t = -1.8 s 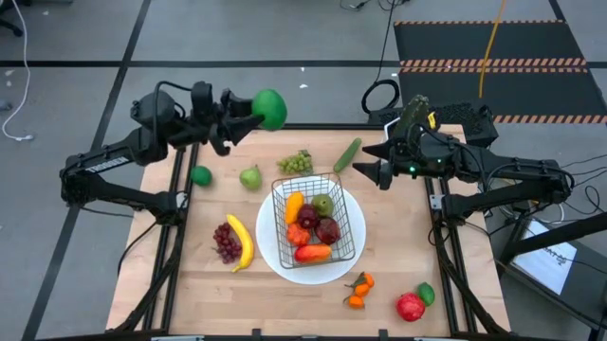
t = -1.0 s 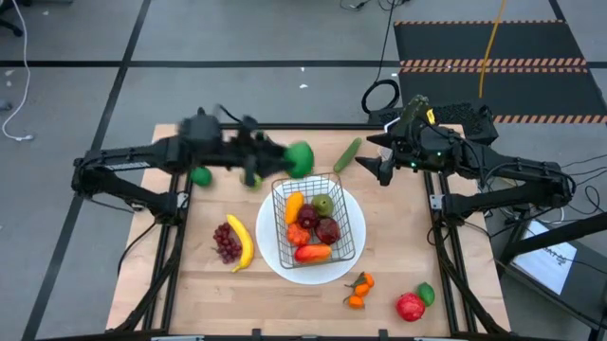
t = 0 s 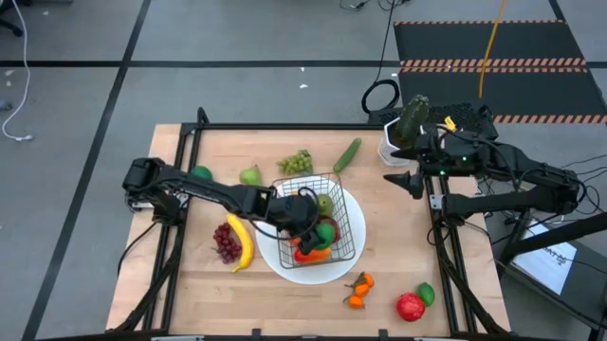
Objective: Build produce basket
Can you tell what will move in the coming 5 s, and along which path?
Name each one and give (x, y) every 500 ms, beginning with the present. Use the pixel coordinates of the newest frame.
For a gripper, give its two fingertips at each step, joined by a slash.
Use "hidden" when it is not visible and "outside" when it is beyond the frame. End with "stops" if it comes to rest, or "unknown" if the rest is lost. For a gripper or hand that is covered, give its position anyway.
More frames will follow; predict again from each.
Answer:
dark green avocado: (322, 235) (320, 241) (328, 245) stops
robot's left gripper: (317, 228)/(324, 241) (312, 227)/(319, 246) (308, 214)/(313, 230) (268, 201)/(269, 212) (263, 204)/(263, 211) (262, 210)/(261, 218) (260, 216)/(259, 223) (260, 216)/(259, 224) (261, 215)/(261, 222) (262, 212)/(262, 218) (263, 207)/(263, 214)
robot's right gripper: (384, 176)/(391, 156) (385, 175)/(392, 156) (382, 181)/(388, 169) (369, 233)/(372, 225) (379, 300)/(392, 294) (395, 324)/(415, 317) (407, 333)/(426, 318) (411, 339)/(425, 327) (410, 328)/(421, 312) (413, 317)/(422, 300) (415, 316)/(420, 301)

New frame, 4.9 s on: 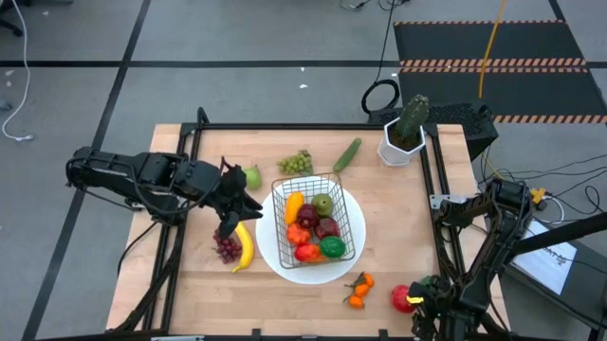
red pomegranate: (405, 298) (401, 298) (397, 297) (392, 294) (386, 284) (371, 257) (352, 222) (347, 184) (370, 157) (386, 152) (391, 148)
robot's left gripper: (262, 209)/(263, 216) (263, 205)/(264, 212) (264, 204)/(264, 210) (264, 203)/(264, 210) (264, 203)/(264, 210) (264, 203)/(264, 211) (264, 202)/(264, 209) (265, 192)/(266, 199) (272, 177)/(274, 184) (275, 172)/(277, 178) (276, 171)/(279, 177)
robot's right gripper: (414, 318)/(420, 302) (415, 310)/(420, 295) (409, 304)/(412, 294) (403, 304)/(403, 303) (397, 298)/(397, 298) (383, 279)/(383, 279) (351, 237)/(351, 237) (346, 202)/(346, 202) (367, 173)/(367, 172) (383, 165)/(383, 165) (385, 165)/(385, 164)

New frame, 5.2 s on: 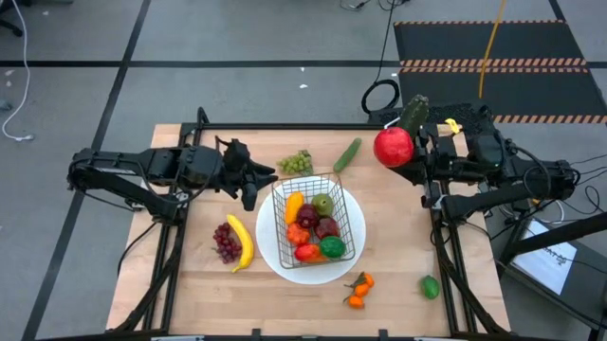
red pomegranate: (394, 147) (394, 140) (393, 139) (393, 139) (394, 139) (395, 143) (391, 151) (388, 160) (389, 164) (387, 165) (387, 156)

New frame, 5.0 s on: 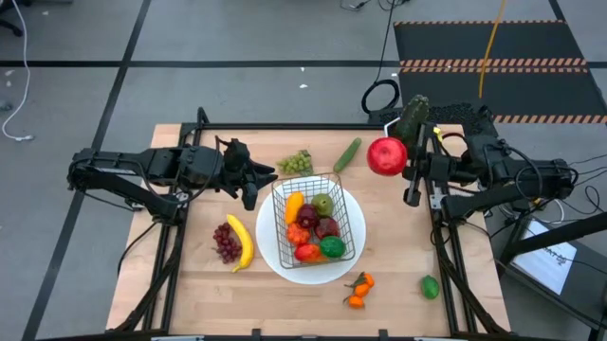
red pomegranate: (387, 156) (369, 146) (340, 149) (323, 172) (316, 204) (309, 236) stops
robot's left gripper: (275, 170)/(278, 176) (276, 170)/(278, 176) (276, 170)/(278, 178) (268, 174)/(269, 182) (265, 176)/(266, 184) (265, 179)/(265, 187) (265, 179)/(265, 187) (265, 177)/(266, 184) (253, 168)/(256, 174) (236, 163)/(244, 168) (243, 159)/(255, 164)
robot's right gripper: (379, 158)/(379, 158) (361, 158)/(361, 158) (335, 164)/(335, 164) (316, 189)/(316, 189) (309, 238)/(309, 237) (311, 254)/(312, 254) (310, 255)/(314, 253) (318, 234)/(320, 232) (348, 194)/(351, 191) (355, 173)/(357, 167) (355, 169)/(359, 165)

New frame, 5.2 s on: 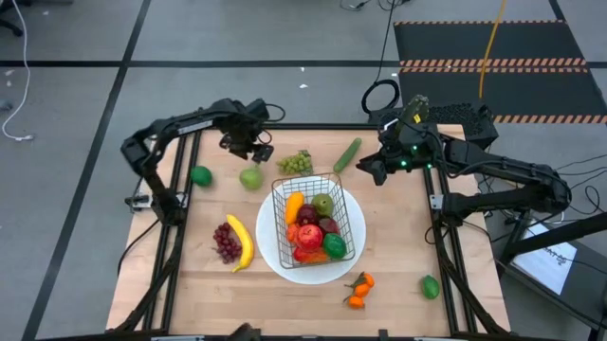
light green pear: (250, 177) (250, 177) (250, 177) (250, 177) (250, 177) (251, 177) (251, 172) (252, 168) (257, 164) (262, 160) (267, 156)
robot's left gripper: (247, 160)/(259, 164) (250, 164)/(261, 168) (251, 160)/(262, 165) (251, 160)/(262, 165) (251, 164)/(262, 169) (258, 167)/(264, 169) (260, 173)/(260, 174) (267, 162)/(268, 162) (267, 147)/(267, 147) (266, 141)/(270, 144) (266, 142)/(275, 149)

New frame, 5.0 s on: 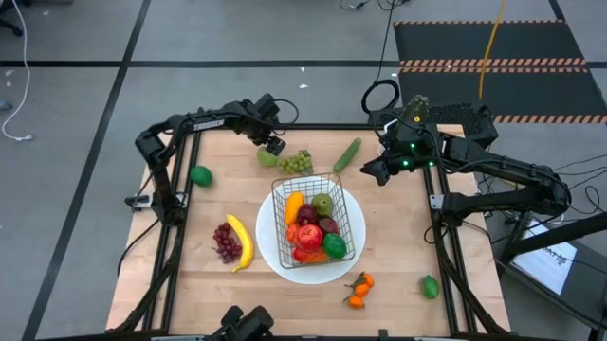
light green pear: (267, 156) (260, 157) (253, 157) (246, 157) (248, 159) (246, 161) (244, 159) (244, 157) (245, 154) (246, 151) (255, 160)
robot's left gripper: (266, 142)/(275, 149) (257, 149)/(266, 158) (253, 141)/(262, 150) (253, 142)/(264, 148) (253, 150)/(263, 156) (256, 152)/(261, 155) (258, 153)/(260, 155) (262, 152)/(262, 152) stops
robot's right gripper: (361, 170)/(364, 166) (362, 163)/(366, 160) (360, 160)/(364, 157) (358, 164)/(363, 160) (358, 164)/(363, 160) (358, 163)/(363, 160) (358, 164)/(363, 160) (358, 164)/(363, 160) (358, 164)/(363, 160) (358, 163)/(363, 159) (346, 157)/(350, 154)

